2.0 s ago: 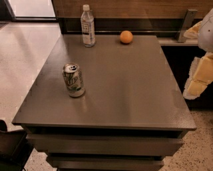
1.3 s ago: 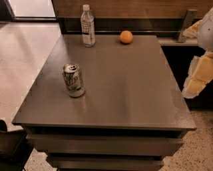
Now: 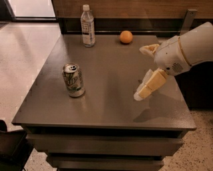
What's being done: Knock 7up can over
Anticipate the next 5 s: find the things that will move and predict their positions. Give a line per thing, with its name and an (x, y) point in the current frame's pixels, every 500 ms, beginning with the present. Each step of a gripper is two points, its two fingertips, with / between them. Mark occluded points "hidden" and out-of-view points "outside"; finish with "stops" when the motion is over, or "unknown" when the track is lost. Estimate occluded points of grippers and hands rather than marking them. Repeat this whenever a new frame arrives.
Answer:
robot gripper: (137, 98)/(141, 50) (124, 97)/(130, 50) (120, 96)/(128, 51) (111, 96)/(121, 54) (102, 95)/(113, 55) (94, 96)/(106, 56) (86, 97)/(100, 58) (82, 97)/(95, 58) (78, 98)/(92, 58) (71, 95)/(83, 59) (68, 89)/(77, 63)

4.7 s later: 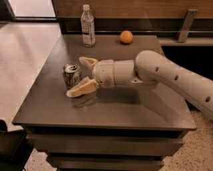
7up can: (74, 80) (73, 79) (72, 78) (73, 78) (76, 75) (80, 74) (85, 72) (89, 71) (90, 74) (90, 78) (89, 81)
robot gripper: (69, 94)/(81, 59) (67, 86)/(76, 64) (66, 84)/(73, 66) (67, 83)/(74, 66) (70, 80)/(76, 64) (74, 79)/(80, 62) (78, 77)/(84, 61) (81, 77)/(87, 61) (82, 80)/(88, 65) (83, 85)/(87, 70) (83, 91)/(87, 75)

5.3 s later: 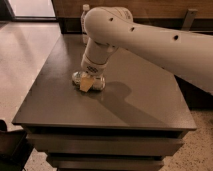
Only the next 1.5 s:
robot gripper: (83, 91)/(88, 75) (83, 91)/(88, 75) (82, 95)/(88, 72) (81, 99)/(88, 69)

